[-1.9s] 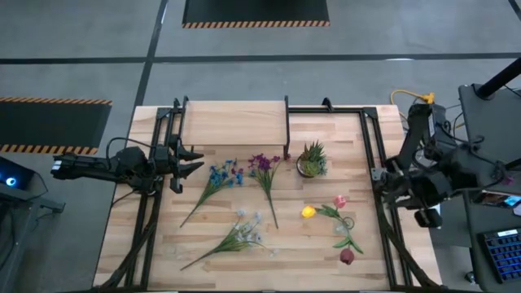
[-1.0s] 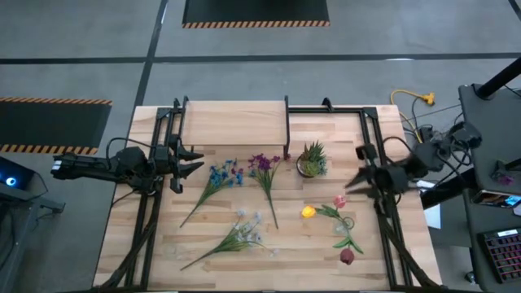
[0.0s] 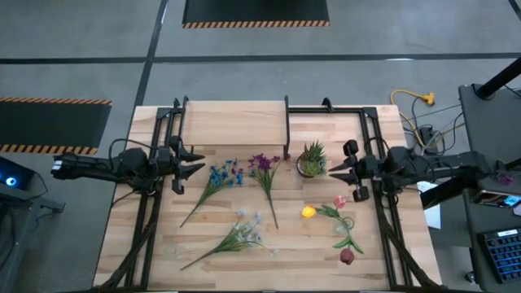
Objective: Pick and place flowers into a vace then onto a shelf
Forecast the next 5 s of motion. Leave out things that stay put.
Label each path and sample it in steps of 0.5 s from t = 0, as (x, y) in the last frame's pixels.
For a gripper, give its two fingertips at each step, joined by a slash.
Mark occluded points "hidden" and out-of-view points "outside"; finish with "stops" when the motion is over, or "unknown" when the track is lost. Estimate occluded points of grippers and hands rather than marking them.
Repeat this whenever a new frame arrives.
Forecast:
robot's left gripper: (208, 160)/(208, 166) (208, 160)/(208, 166) (208, 161)/(209, 166) (209, 159)/(209, 169) (210, 144)/(212, 161) (235, 148)/(238, 165) (228, 159)/(237, 171) (213, 179)/(224, 190) (206, 188)/(217, 197) (205, 189)/(216, 198) (207, 191)/(212, 196)

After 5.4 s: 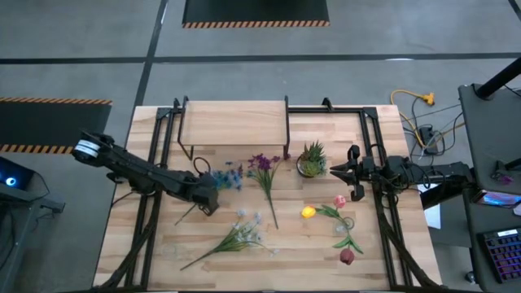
blue flower bunch: (215, 188) (217, 184) (203, 207) (188, 223) (173, 240) (159, 256) (162, 256) (165, 256) (168, 255) (165, 255) (165, 252)
robot's left gripper: (210, 196)/(210, 196) (214, 194)/(214, 194) (207, 213)/(207, 213) (177, 245)/(177, 245) (174, 244)/(174, 244) (175, 253)/(175, 254) (176, 255)/(176, 255) (180, 251)/(180, 252) (179, 250)/(178, 256) (173, 254)/(166, 266) (168, 238)/(161, 248)

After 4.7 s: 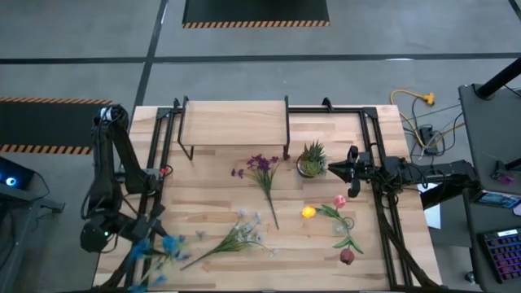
blue flower bunch: (162, 255) (167, 250) (170, 246) stops
robot's left gripper: (172, 245)/(166, 257) (164, 237)/(159, 246) (155, 238)/(152, 244) (146, 222)/(146, 228) (157, 177)/(153, 189) (161, 170)/(161, 183) (196, 222)/(194, 238) (255, 179)/(255, 193) (282, 175)/(286, 185) (279, 183)/(285, 191) (272, 185)/(279, 191)

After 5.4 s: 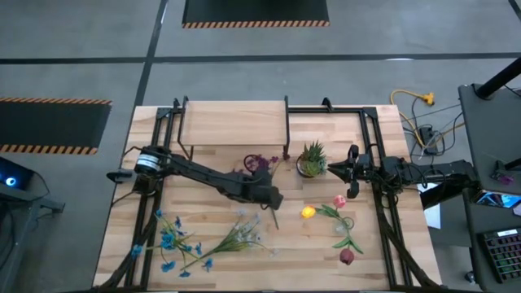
purple flower bunch: (263, 178) (263, 178) (263, 176) (264, 173) (265, 173) (257, 169) (244, 159) (220, 168) (187, 191) (164, 214) (154, 237)
robot's left gripper: (265, 187)/(272, 191) (266, 188)/(273, 192) (264, 187)/(271, 190) (264, 181)/(269, 183) (265, 185)/(265, 185) (257, 180)/(257, 180) (236, 169)/(236, 169) (216, 185)/(216, 185) (184, 199)/(184, 199) (153, 221)/(153, 221) (149, 246)/(149, 246)

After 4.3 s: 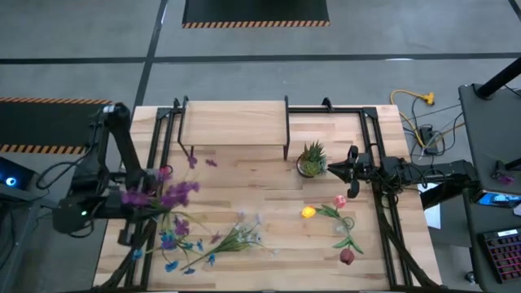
blue flower bunch: (174, 247) (177, 244) (180, 241) (182, 240) (186, 241) (192, 243) (187, 247) (187, 247) (179, 243) stops
purple flower bunch: (168, 204) (158, 227) (154, 246) (167, 246) (174, 239) (177, 238) (171, 242) (168, 243) (152, 242) (146, 247) (146, 250)
robot's left gripper: (166, 210)/(166, 210) (149, 241)/(149, 241) (154, 248)/(154, 248) (167, 245)/(167, 245) (174, 240)/(174, 240) (175, 239)/(175, 239) (168, 245)/(168, 245) (168, 241)/(167, 247) (158, 241)/(155, 249) (155, 246)/(150, 253) (159, 239)/(149, 255)

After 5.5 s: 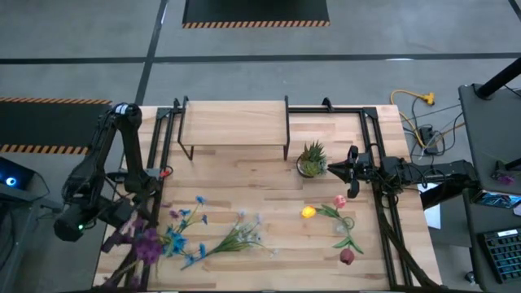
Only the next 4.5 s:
robot's left gripper: (158, 228)/(146, 246) (145, 218)/(132, 235) (144, 180)/(137, 204) (171, 183)/(173, 205) (212, 187)/(216, 210) (253, 194)/(254, 216) (263, 207)/(266, 226) (249, 222)/(253, 239) (230, 233)/(235, 249) (224, 234)/(227, 247)

